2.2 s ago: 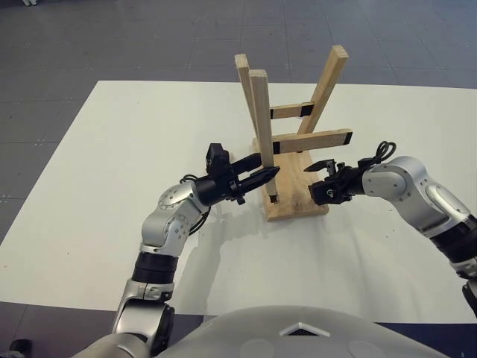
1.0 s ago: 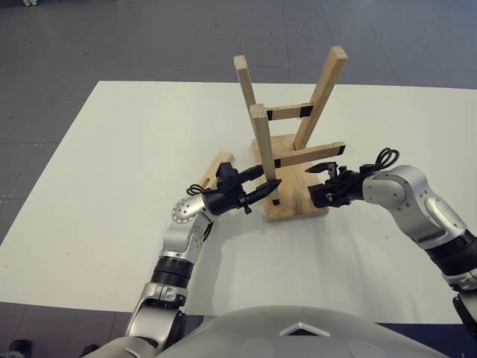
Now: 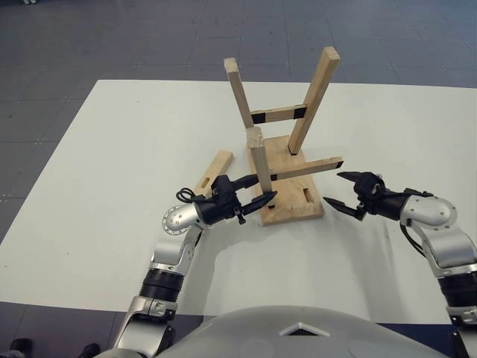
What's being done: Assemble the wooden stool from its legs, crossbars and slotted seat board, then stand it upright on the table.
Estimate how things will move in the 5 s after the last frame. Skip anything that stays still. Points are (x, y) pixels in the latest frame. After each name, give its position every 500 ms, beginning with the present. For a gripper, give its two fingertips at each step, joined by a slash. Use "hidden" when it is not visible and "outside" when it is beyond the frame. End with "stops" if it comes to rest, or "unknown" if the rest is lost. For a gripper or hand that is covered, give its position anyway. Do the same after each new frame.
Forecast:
slotted wooden seat board: (284, 180) (281, 170) (280, 167) (280, 167) (281, 166) (282, 163) (282, 162) (282, 162) (281, 160) (278, 155) (275, 149)
wooden stool leg: (262, 166) (260, 166) (254, 162) (262, 161) (265, 160) (263, 159) (262, 158) (262, 156) (258, 152) (249, 142) (239, 133)
black-tipped wooden crossbar: (306, 169) (302, 166) (298, 161) (303, 161) (304, 160) (303, 156) (303, 155) (304, 154) (300, 152) (290, 146) (280, 139)
wooden stool leg: (243, 110) (239, 101) (238, 98) (239, 98) (240, 97) (241, 94) (240, 93) (240, 92) (241, 89) (244, 82) (247, 75)
wooden stool leg: (313, 101) (307, 92) (306, 89) (306, 89) (306, 89) (307, 86) (306, 84) (306, 84) (307, 82) (309, 79) (312, 76)
black-tipped wooden crossbar: (279, 114) (274, 105) (273, 102) (273, 102) (274, 101) (275, 98) (274, 97) (274, 96) (275, 94) (277, 89) (279, 84)
left gripper: (267, 175)/(277, 192) (264, 170)/(274, 188) (261, 167)/(272, 185) (265, 166)/(274, 185) (266, 164)/(275, 183) (265, 162)/(274, 181) (265, 160)/(275, 179) (263, 164)/(276, 190) (252, 152)/(269, 183) (231, 97)/(255, 117) (211, 41)/(240, 51)
right gripper: (337, 174)/(323, 197) (347, 167)/(331, 190) (341, 168)/(326, 191) (340, 167)/(324, 190) (338, 166)/(323, 189) (337, 167)/(321, 189) (337, 168)/(321, 190) (340, 167)/(323, 189) (342, 163)/(325, 184) (336, 162)/(319, 183) (330, 162)/(313, 182)

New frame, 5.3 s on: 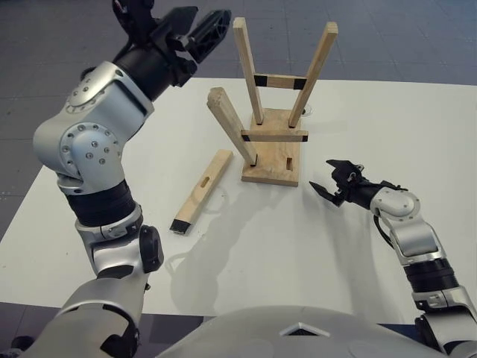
slotted wooden seat board: (273, 146) (273, 146) (266, 142) (264, 138) stops
black-tipped wooden crossbar: (274, 136) (274, 136) (273, 129) (273, 123) stops
wooden stool leg: (203, 192) (203, 192) (203, 192) (203, 192) (203, 192) (203, 192) (185, 143) (163, 81) (176, 28) (241, 4) (287, 8)
wooden stool leg: (249, 71) (249, 71) (227, 78) (223, 71) stops
wooden stool leg: (313, 75) (313, 75) (283, 68) (283, 63) stops
black-tipped wooden crossbar: (280, 81) (280, 81) (255, 81) (253, 74) stops
left gripper: (198, 8)/(231, 11) outside (240, 49)/(271, 62) (162, 46)/(194, 61) (162, 108)/(192, 120) (182, 187)/(208, 195) (169, 164)/(191, 169) (149, 115)/(167, 117) (166, 51)/(187, 53) (226, 5)/(253, 13) (258, 16)/(279, 37)
right gripper: (326, 161)/(309, 181) (326, 159)/(309, 179) (323, 162)/(306, 182) (327, 164)/(309, 184) (328, 165)/(311, 185) (329, 165)/(311, 185) (334, 159)/(316, 177) (342, 152)/(320, 167) (351, 89)/(325, 97) (348, 0)/(321, 0) (325, 0)/(307, 0)

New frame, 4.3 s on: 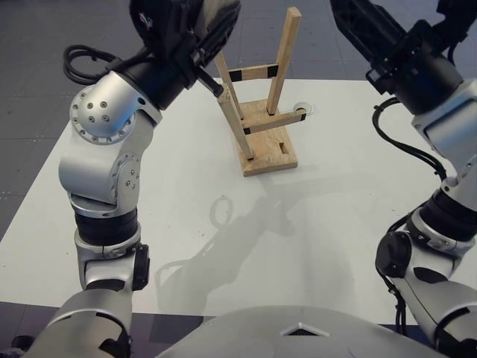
wooden stool leg: (236, 122) (236, 122) (236, 122) (236, 122) (236, 122) (235, 121) (236, 122) (236, 122) (243, 122) (278, 115) (253, 122)
black-tipped wooden crossbar: (274, 122) (274, 122) (274, 122) (274, 122) (274, 122) (274, 122) (274, 122) (274, 122) (280, 120) (305, 105) (288, 118)
wooden stool leg: (218, 4) (275, 6) (287, 13) (289, 14) (326, 5) (356, 76) (321, 131) (309, 137) (312, 140) (324, 124) (316, 148)
wooden stool leg: (283, 61) (283, 61) (283, 61) (283, 61) (283, 61) (283, 61) (283, 61) (283, 62) (282, 63) (269, 55) (279, 61)
left gripper: (209, 0)/(240, 2) (250, 12)/(272, 30) (260, 20)/(280, 42) (267, 15)/(285, 43) (245, 4)/(266, 46) (264, 87)/(278, 121) (258, 138)/(268, 163) (258, 140)/(268, 164) (258, 141)/(268, 164) (258, 140)/(268, 163) (232, 122)/(244, 144)
right gripper: (358, 0)/(328, 0) (333, 0)/(312, 0) (317, 0)/(301, 0) (315, 0)/(301, 0) (358, 0)/(341, 0) (346, 76)/(332, 88) (305, 125)/(294, 142) (294, 127)/(285, 147) (294, 132)/(288, 152) (310, 115)/(302, 133) (297, 143)/(291, 162)

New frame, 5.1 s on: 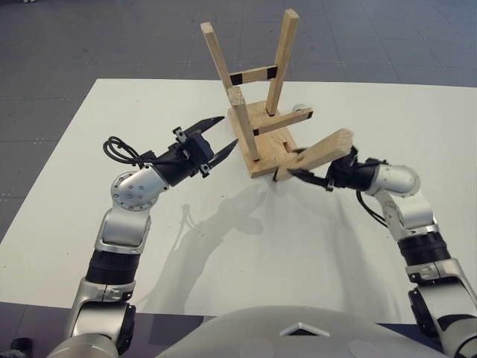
slotted wooden seat board: (264, 139) (264, 138) (265, 137) (248, 141) (241, 142) (258, 141) (282, 140) (304, 141) (301, 151) (282, 167) (278, 171)
wooden stool leg: (245, 124) (246, 123) (246, 123) (202, 115) (184, 112) (208, 105) (238, 102) (260, 103) (257, 117) (237, 140) (233, 145)
black-tipped wooden crossbar: (282, 122) (283, 121) (283, 121) (239, 126) (221, 127) (243, 123) (269, 124) (287, 129) (288, 142) (278, 160) (276, 164)
wooden stool leg: (314, 155) (319, 145) (325, 135) (303, 131) (282, 132) (296, 121) (316, 122) (330, 134) (331, 146) (323, 157) (320, 160)
wooden stool leg: (223, 73) (223, 72) (223, 71) (224, 66) (224, 63) (252, 62) (288, 60) (315, 58) (307, 67) (277, 84) (269, 88)
wooden stool leg: (282, 63) (282, 62) (283, 60) (284, 71) (284, 76) (310, 78) (346, 81) (377, 84) (372, 91) (343, 100) (336, 102)
black-tipped wooden crossbar: (253, 75) (254, 74) (254, 73) (253, 76) (253, 78) (279, 78) (313, 79) (340, 82) (335, 90) (307, 101) (301, 104)
left gripper: (225, 117)/(238, 139) (212, 110)/(228, 131) (200, 103)/(217, 124) (170, 107)/(189, 123) (160, 109)/(179, 124) (161, 110)/(180, 124) (176, 116)/(194, 131) (203, 126)/(218, 141) (243, 137)/(247, 155) (291, 150)/(280, 172) (299, 163)/(292, 175)
right gripper: (293, 151)/(287, 170) (303, 139)/(295, 157) (312, 127)/(303, 144) (287, 125)/(277, 143) (266, 129)/(257, 145) (280, 123)/(271, 137) (301, 124)/(290, 137) (315, 133)/(303, 147) (314, 144)/(303, 160) (302, 158)/(296, 175) (299, 162)/(293, 179)

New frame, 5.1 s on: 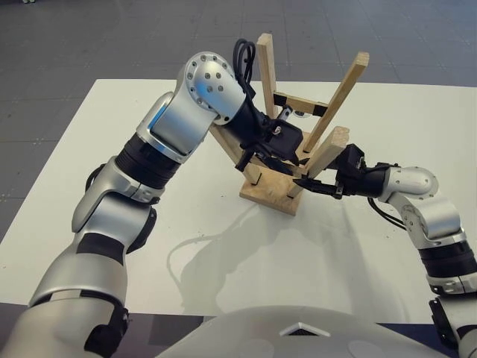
left gripper: (299, 166)/(293, 175) (298, 166)/(293, 176) (297, 165)/(291, 175) (296, 161)/(291, 171) (297, 168)/(293, 176) (302, 153)/(296, 166) (282, 142)/(277, 157) (224, 145)/(226, 153) (227, 149)/(230, 155) (223, 157)/(225, 162) (208, 166)/(212, 170)
right gripper: (299, 162)/(292, 180) (299, 163)/(293, 181) (299, 163)/(293, 181) (298, 167)/(291, 185) (297, 167)/(291, 186) (296, 166)/(290, 185) (295, 166)/(290, 185) (296, 166)/(291, 185) (298, 165)/(292, 184) (298, 163)/(292, 182) (302, 172)/(295, 191)

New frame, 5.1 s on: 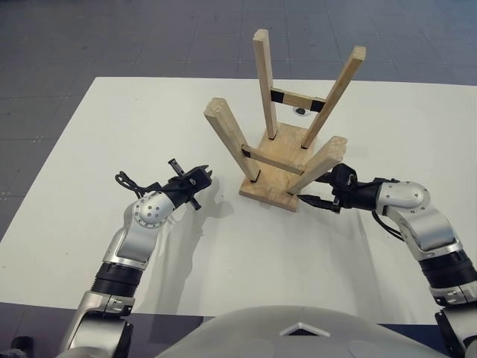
slotted wooden seat board: (277, 166) (277, 167) (280, 160) (274, 160) (270, 161) (269, 161) (268, 160) (268, 159) (268, 158) (254, 164) (243, 168)
wooden stool leg: (233, 139) (233, 139) (256, 151) (240, 148) (230, 146) (226, 145) (226, 144) (226, 142) (226, 142) (198, 127) (177, 116)
black-tipped wooden crossbar: (274, 160) (274, 160) (295, 157) (282, 158) (272, 158) (269, 158) (268, 157) (268, 155) (268, 154) (229, 149) (199, 145)
wooden stool leg: (319, 164) (319, 164) (341, 144) (328, 150) (319, 153) (315, 154) (314, 153) (314, 151) (313, 150) (257, 161) (215, 169)
wooden stool leg: (266, 84) (266, 85) (239, 89) (240, 87) (240, 86) (241, 85) (241, 84) (241, 83) (241, 82) (248, 84) (253, 85)
wooden stool leg: (334, 97) (333, 98) (307, 82) (308, 85) (308, 87) (308, 88) (308, 87) (308, 86) (307, 85) (304, 105) (301, 119)
black-tipped wooden crossbar: (297, 100) (297, 101) (274, 95) (273, 96) (273, 96) (273, 96) (273, 95) (273, 94) (273, 93) (273, 103) (274, 110)
left gripper: (209, 166)/(212, 170) (238, 166)/(241, 172) (247, 176)/(250, 182) (239, 66)/(247, 68) (231, 8)/(242, 8) (222, 27)/(231, 29) (202, 21)/(212, 22) (179, 8)/(191, 8) (159, 88)/(168, 89) (139, 153)/(145, 153) (126, 168)/(131, 168)
right gripper: (305, 176)/(297, 195) (332, 158)/(317, 177) (332, 148)/(318, 163) (323, 168)/(307, 181) (319, 180)/(301, 191) (321, 179)/(301, 188) (323, 180)/(303, 189) (325, 182)/(304, 191) (332, 163)/(312, 175) (301, 152)/(285, 167) (276, 151)/(262, 167)

